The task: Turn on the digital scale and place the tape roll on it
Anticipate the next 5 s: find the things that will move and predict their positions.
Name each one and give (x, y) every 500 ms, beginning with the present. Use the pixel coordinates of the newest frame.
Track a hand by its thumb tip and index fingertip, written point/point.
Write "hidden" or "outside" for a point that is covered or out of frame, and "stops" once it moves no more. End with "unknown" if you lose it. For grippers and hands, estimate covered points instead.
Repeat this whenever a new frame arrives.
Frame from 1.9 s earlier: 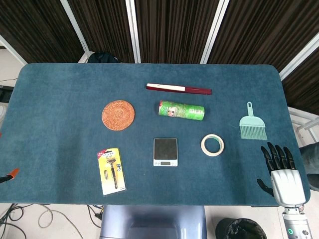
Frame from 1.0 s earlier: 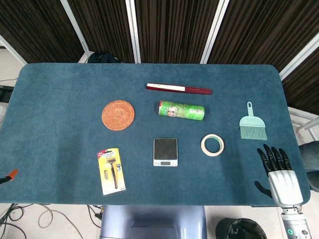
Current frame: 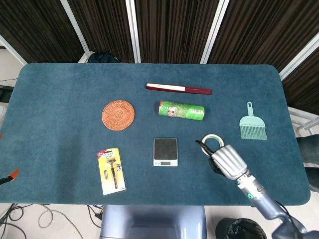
right robot hand: (211, 161)/(196, 141) (189, 170)/(173, 155) (180, 176)/(164, 168) (176, 174)/(160, 164) (171, 173)/(156, 164) stops

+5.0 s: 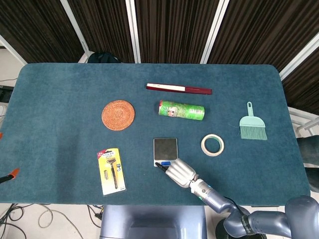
white tape roll: (212, 145) (212, 145) (212, 145) (212, 145) (212, 145) (212, 145) (212, 145) (214, 144) (194, 139) (172, 143) (164, 147)
right robot hand: (171, 173)/(156, 163) (171, 172)/(157, 163) (174, 161)/(159, 145) (191, 157)/(177, 133) (201, 156)/(189, 132) (208, 156)/(197, 133) (212, 157)/(201, 133) (213, 155)/(202, 132) (195, 151)/(185, 131) (175, 155)/(162, 135) (167, 159)/(153, 139)

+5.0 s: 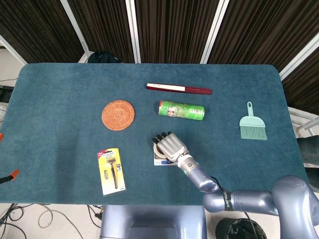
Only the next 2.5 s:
right robot hand: (167, 159)/(153, 139) (166, 160)/(150, 138) (170, 161)/(152, 137) (200, 161)/(186, 132) (246, 173)/(242, 140) (263, 182)/(265, 149)

